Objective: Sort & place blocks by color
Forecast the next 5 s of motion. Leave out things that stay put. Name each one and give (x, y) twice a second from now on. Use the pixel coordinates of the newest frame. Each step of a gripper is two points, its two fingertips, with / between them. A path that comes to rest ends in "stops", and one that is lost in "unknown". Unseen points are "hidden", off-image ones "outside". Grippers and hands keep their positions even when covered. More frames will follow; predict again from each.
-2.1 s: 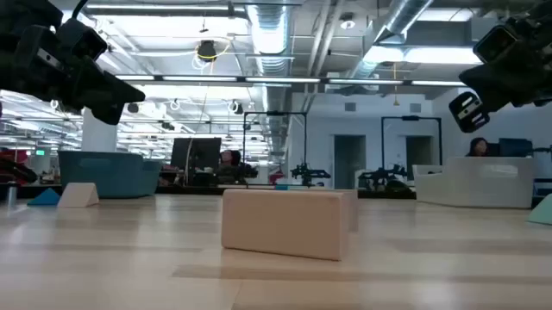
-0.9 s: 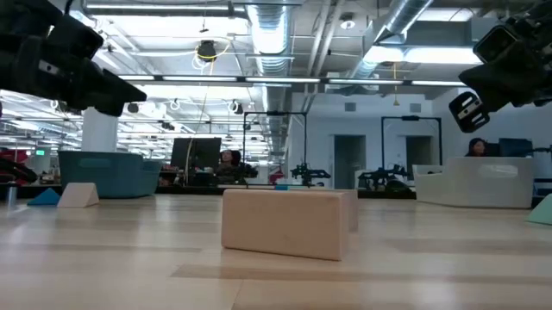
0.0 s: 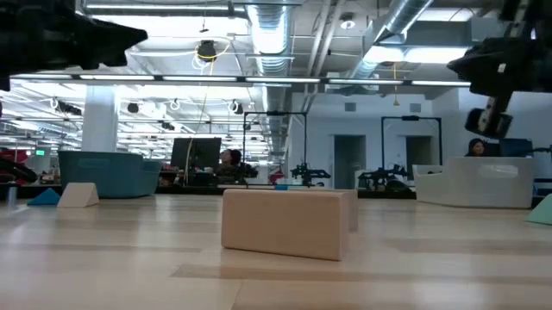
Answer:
robot's left gripper: (145, 38)/(145, 38) (151, 33)/(151, 33) (156, 52)/(156, 52) (166, 79)/(166, 79) (181, 86)/(181, 86) (186, 91)/(191, 89) (204, 98)/(211, 97) (205, 96)/(213, 95) (203, 103)/(210, 102) stops
robot's right gripper: (450, 59)/(449, 64) (446, 68)/(447, 71) (421, 107)/(422, 111) (419, 118)/(420, 121) (378, 86)/(379, 89) (309, 137)/(315, 139) (288, 174)/(294, 176) (295, 183)/(298, 182) (304, 188)/(307, 188) (331, 180)/(335, 181) (348, 174)/(354, 174)

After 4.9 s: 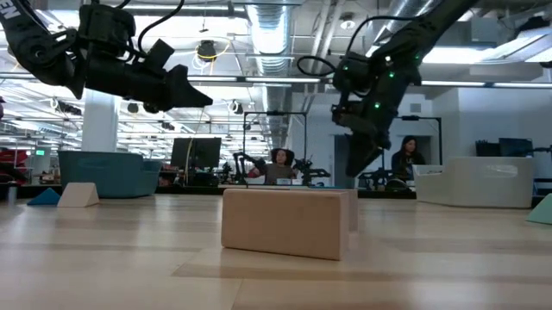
thick blue block: hidden hidden hidden hidden (318, 194) (299, 157) (275, 110) (270, 90) (282, 93) (267, 99) (257, 107)
robot's left gripper: (204, 104)/(211, 102) (205, 101)/(210, 96) (200, 108)/(205, 105) (197, 113)/(203, 111) (193, 111)/(201, 108) (200, 108)/(211, 99) (228, 115)/(239, 100) (252, 121)/(264, 102) (258, 114)/(267, 96) (258, 106)/(268, 89) (257, 109)/(268, 94)
robot's right gripper: (345, 175)/(351, 176) (350, 155)/(357, 157) (328, 178)/(338, 177) (326, 205)/(333, 204) (319, 197)/(322, 197) (300, 153)/(303, 154) (277, 121)/(282, 118) (270, 102)/(274, 99) (282, 105)/(290, 102) (262, 116)/(270, 113) (258, 114)/(266, 110)

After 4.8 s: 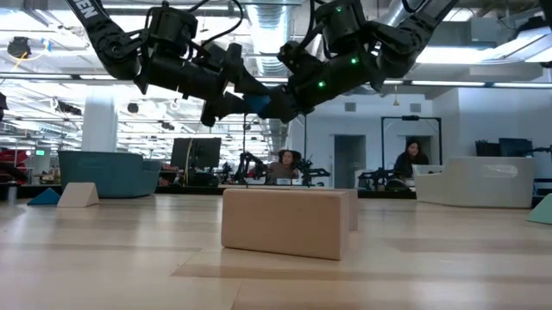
thick blue block: (258, 102) (256, 113) (246, 124) (167, 127) (125, 147) hidden hidden hidden hidden hidden hidden
robot's left gripper: (256, 109)/(267, 94) (258, 107)/(266, 98) (248, 117)/(252, 114) (162, 120)/(170, 121) (117, 150)/(127, 152) (108, 152)/(122, 155) (131, 150)/(144, 153) (206, 98)/(211, 91) (202, 64)/(200, 53) (214, 82)/(215, 74) (217, 81)/(219, 73)
robot's right gripper: (258, 113)/(266, 110) (259, 115)/(266, 110) (263, 118)/(275, 110) (279, 137)/(288, 135) (282, 145)/(289, 149) (295, 126)/(301, 130) (331, 160)/(338, 161) (447, 142)/(455, 147) (521, 162)/(534, 160) outside outside

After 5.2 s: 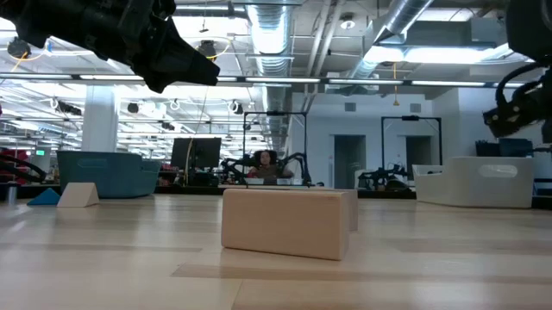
robot's left gripper: (217, 81)/(219, 73) (215, 82)/(219, 76) (213, 87)/(217, 81) (210, 95)/(213, 91) (209, 94)/(213, 91) (209, 95)/(213, 90) (210, 92)/(214, 89) (221, 90)/(226, 87) (230, 112)/(236, 111) (230, 111)/(237, 109) (224, 109)/(232, 109)

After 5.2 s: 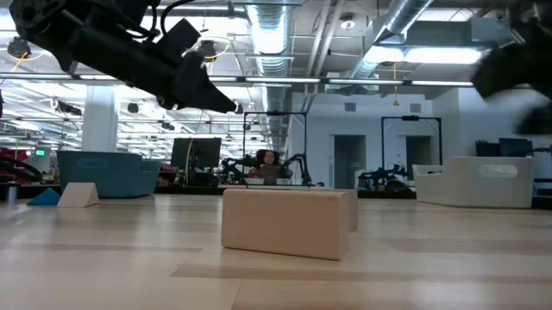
blue cylinder block: hidden (291, 63) (279, 71) (267, 80) (267, 82) (267, 83) (214, 97) (140, 135) (132, 152) hidden hidden
robot's left gripper: (228, 108)/(235, 108) (268, 96)/(270, 90) (247, 100)/(258, 101) (257, 91)/(269, 90) (265, 89)/(274, 87) (269, 90)/(273, 88) (203, 97)/(210, 98) (127, 141)/(137, 141) (119, 162)/(128, 164) (113, 165)/(129, 170) (144, 130)/(152, 132)
robot's right gripper: outside (280, 41)/(281, 49) (265, 59)/(263, 68) (266, 61)/(264, 69) (265, 62)/(263, 68) (264, 63)/(262, 69) (267, 75)/(270, 83) (270, 71)/(273, 81) (270, 72)/(273, 83) (271, 80)/(275, 91) (266, 78)/(270, 89)

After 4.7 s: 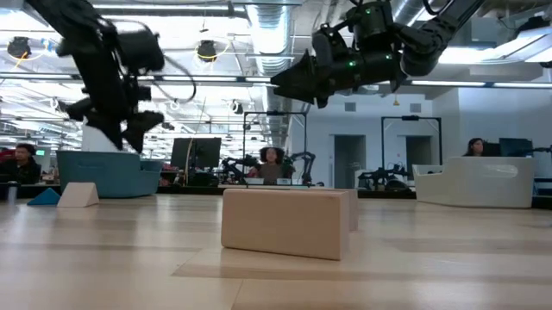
blue triangular block: (47, 198) (47, 198) (47, 198) (47, 198) (47, 198) (65, 177) (101, 141) hidden hidden hidden hidden
robot's left gripper: (122, 148)/(139, 152) (134, 128)/(138, 128) (50, 165)/(54, 167) (49, 180)/(51, 188) (41, 199)/(39, 205) (57, 181)/(55, 186) (99, 138)/(100, 143) (112, 151)/(116, 155) (101, 154)/(112, 162) (137, 136)/(150, 143) (204, 101)/(214, 97)
robot's right gripper: (270, 78)/(273, 89) (264, 76)/(270, 86) (266, 76)/(270, 86) (265, 71)/(268, 81) (261, 65)/(262, 79) (264, 89)/(269, 102) (264, 89)/(268, 101) (263, 87)/(268, 100) (263, 86)/(268, 100) (266, 94)/(271, 108) (261, 85)/(267, 99)

